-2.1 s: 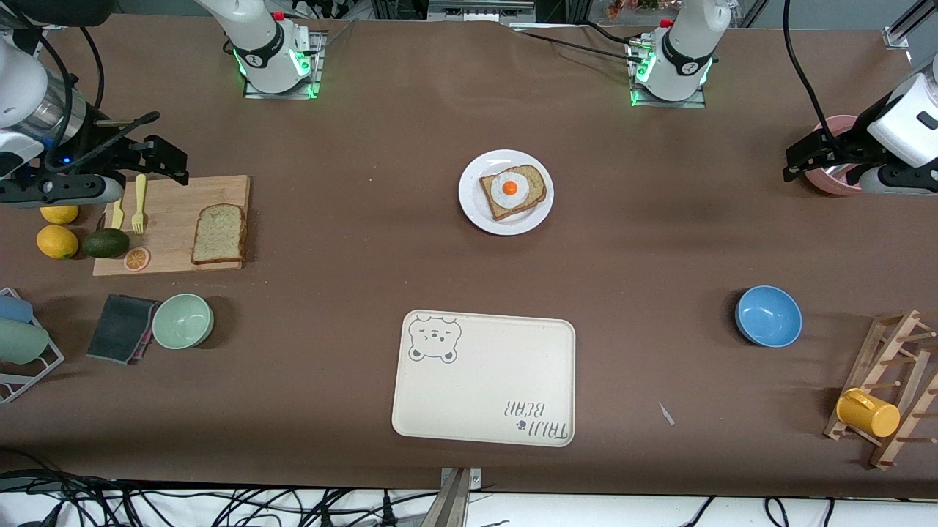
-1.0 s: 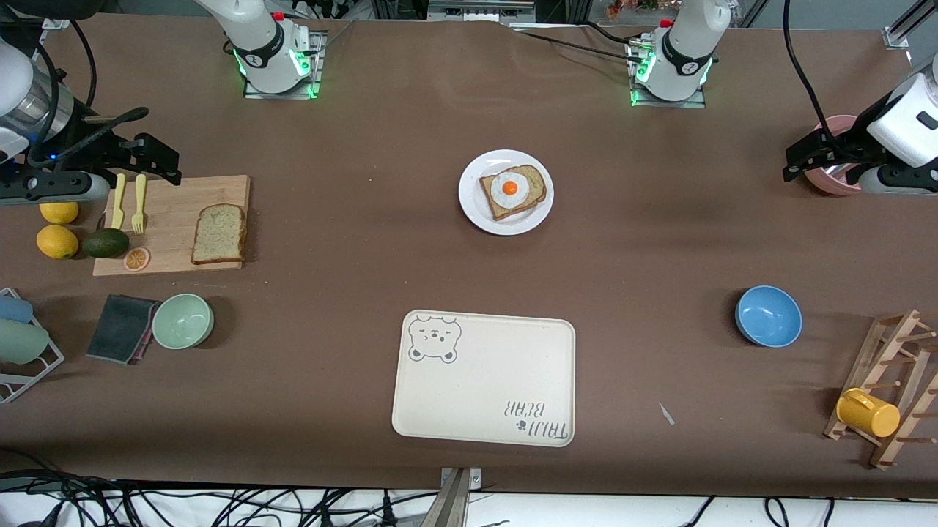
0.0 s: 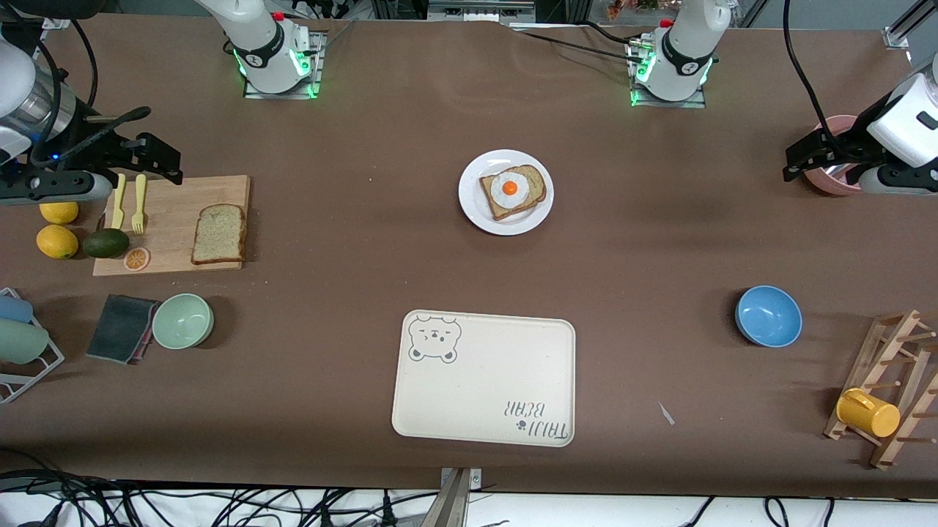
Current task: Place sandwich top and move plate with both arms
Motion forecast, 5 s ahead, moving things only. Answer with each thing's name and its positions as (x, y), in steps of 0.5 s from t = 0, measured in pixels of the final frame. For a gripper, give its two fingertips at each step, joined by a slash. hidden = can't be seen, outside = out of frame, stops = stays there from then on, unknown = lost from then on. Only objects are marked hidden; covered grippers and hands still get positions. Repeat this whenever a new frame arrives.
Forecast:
robot's right gripper: (120, 182)/(178, 179) (120, 182)/(178, 179) (124, 184)/(182, 181) (173, 221)/(222, 218) (202, 235)/(246, 232) (216, 241)/(257, 239) (220, 233)/(254, 233) (231, 235)/(258, 236) (237, 236)/(247, 236) (242, 236)/(248, 236) (225, 234)/(250, 234)

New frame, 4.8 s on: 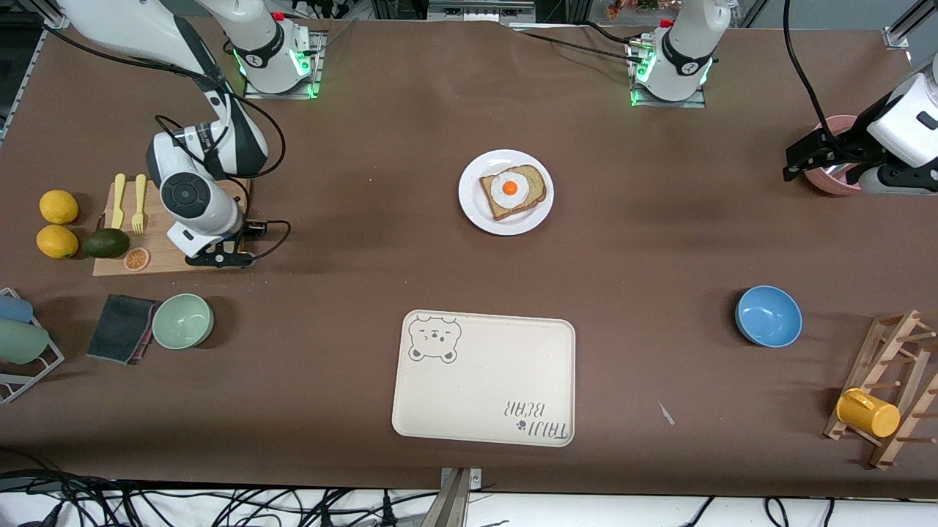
plain bread slice: (218, 234) (218, 234) (218, 234) (218, 234) (218, 234) (222, 243) (253, 245) (324, 232) (414, 197) (466, 168) (484, 169)
robot's right gripper: (229, 234)/(252, 235) (224, 231)/(246, 232) (217, 230)/(239, 231) (222, 229)/(242, 230) (231, 230)/(234, 230) (231, 235)/(233, 235) (259, 231)/(261, 231) (339, 211)/(341, 212) (432, 180)/(435, 181) (487, 154)/(490, 154) (511, 155)/(513, 156)

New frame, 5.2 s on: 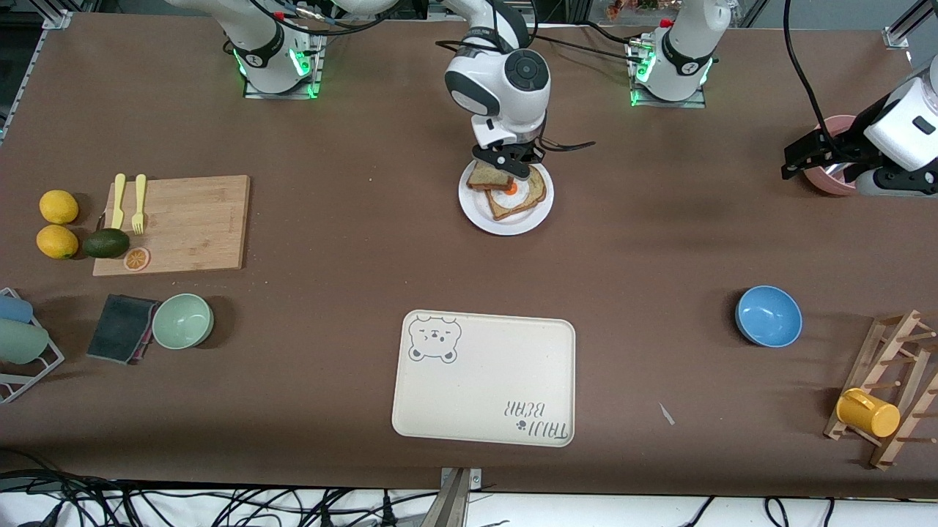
plain bread slice: (490, 171) (488, 183) (488, 183) (490, 181) (490, 181) (490, 181) (490, 181) (490, 181) (490, 181) (489, 182) (488, 195)
robot's left gripper: (785, 173)/(842, 176) (781, 176)/(837, 179) (766, 182)/(821, 186) (765, 181)/(820, 188) (723, 169)/(771, 182) (624, 194)/(660, 210) (560, 211)/(587, 232) (545, 208)/(558, 228) (538, 210)/(547, 226) (532, 212)/(537, 221) (529, 211)/(530, 212)
robot's right gripper: (511, 162)/(514, 163) (508, 177)/(510, 178) (496, 181)/(515, 190) (472, 190)/(509, 207) (381, 196)/(427, 208) (246, 190)/(300, 191) (142, 175)/(199, 168) (120, 158)/(179, 152) (116, 157)/(176, 152) (98, 158)/(157, 155) (100, 160)/(158, 157)

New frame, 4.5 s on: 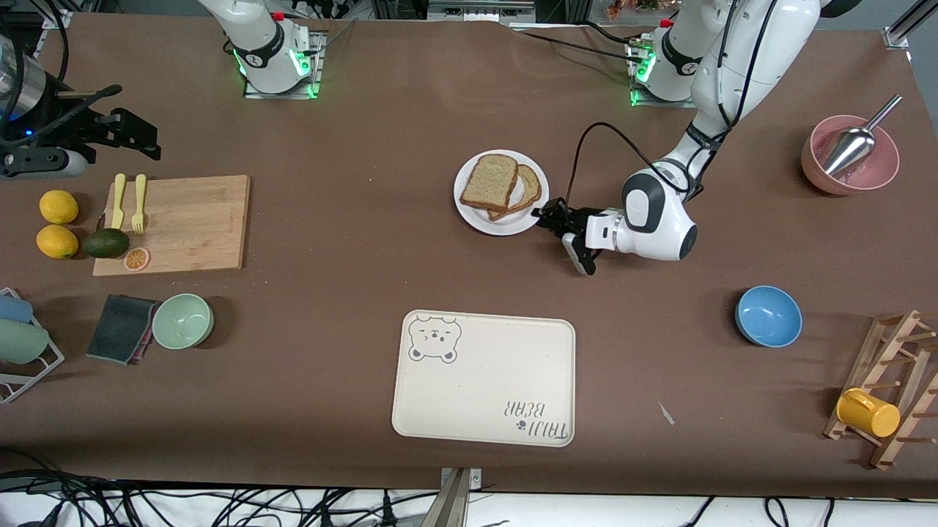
plain bread slice: (490, 181) (488, 194) (486, 207) (484, 235) (482, 290) (486, 355) (485, 377) (474, 373) stops
white round plate: (501, 193) (501, 205) (500, 218) (499, 244) (497, 295) (500, 356) (498, 376) (487, 375) stops
bread slice with fried egg: (509, 192) (509, 203) (509, 215) (508, 240) (506, 289) (507, 350) (504, 370) (493, 369) stops
robot's left gripper: (532, 211)/(537, 221) (529, 211)/(530, 212) (536, 218)/(537, 219) (535, 254)/(536, 255) (540, 301)/(541, 302) (545, 357)/(546, 357) (534, 369)/(535, 369) (530, 373)/(536, 373) (539, 364)/(560, 373) (598, 329)/(629, 350) (681, 287)/(729, 305)

